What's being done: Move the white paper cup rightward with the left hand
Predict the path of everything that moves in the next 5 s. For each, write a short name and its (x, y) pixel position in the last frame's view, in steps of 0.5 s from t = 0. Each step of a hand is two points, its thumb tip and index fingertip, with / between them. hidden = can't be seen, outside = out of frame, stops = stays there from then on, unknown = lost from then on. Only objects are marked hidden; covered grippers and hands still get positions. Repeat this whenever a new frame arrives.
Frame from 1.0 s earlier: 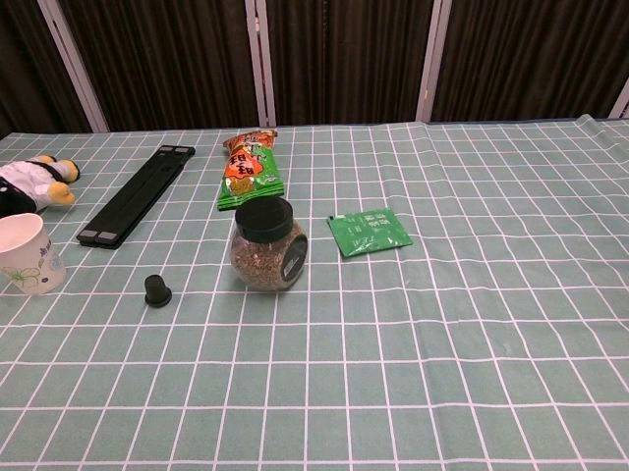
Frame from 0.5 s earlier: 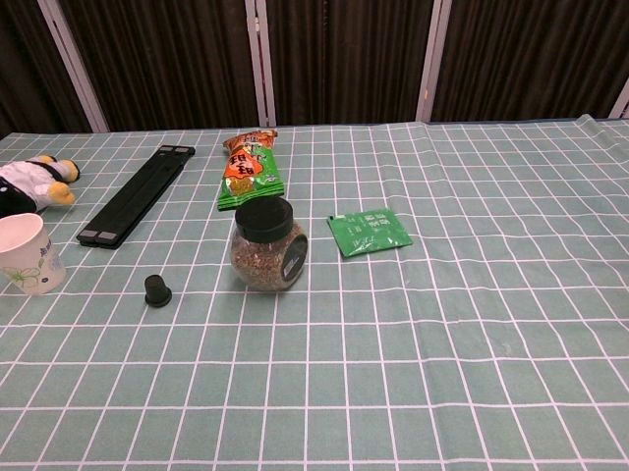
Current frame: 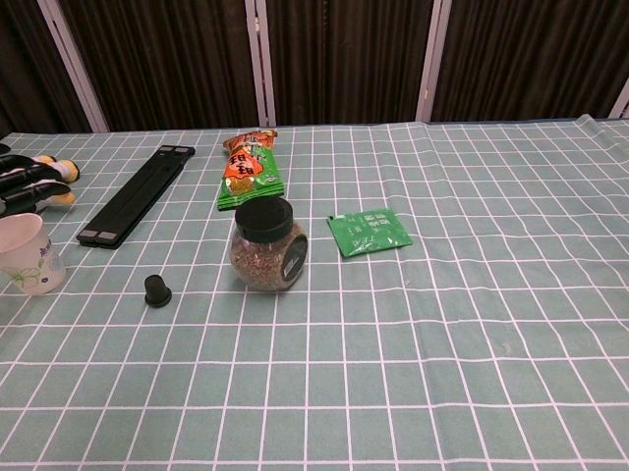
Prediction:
white floral paper cup: (27, 254) (27, 254) (20, 254) (37, 278) (52, 282) (75, 262) (73, 264) (61, 263) (84, 240) (113, 230) (139, 247)
black and silver robot hand: (0, 270)/(69, 189) (2, 279)/(87, 214) (4, 274)/(20, 240) (31, 291)/(38, 255) (37, 293)/(57, 230) (20, 288)/(69, 185) (55, 303)/(135, 227) (71, 296)/(108, 259) (100, 249)/(110, 205) (120, 222)/(120, 186) (146, 237)/(144, 204)

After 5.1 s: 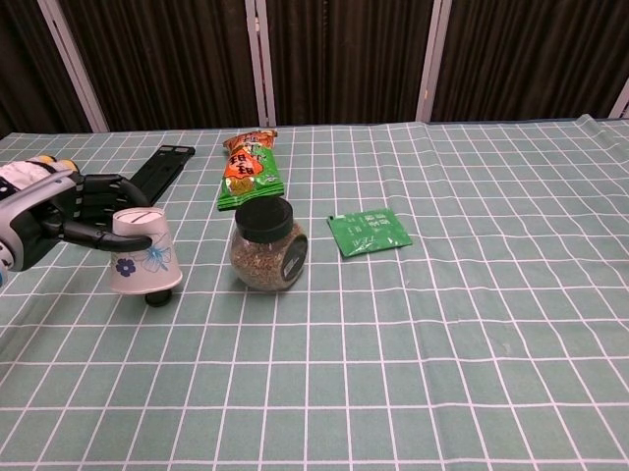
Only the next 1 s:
white floral paper cup: (143, 251) (155, 268) (156, 269)
black and silver robot hand: (151, 242)/(149, 209) (147, 249)/(143, 153) outside

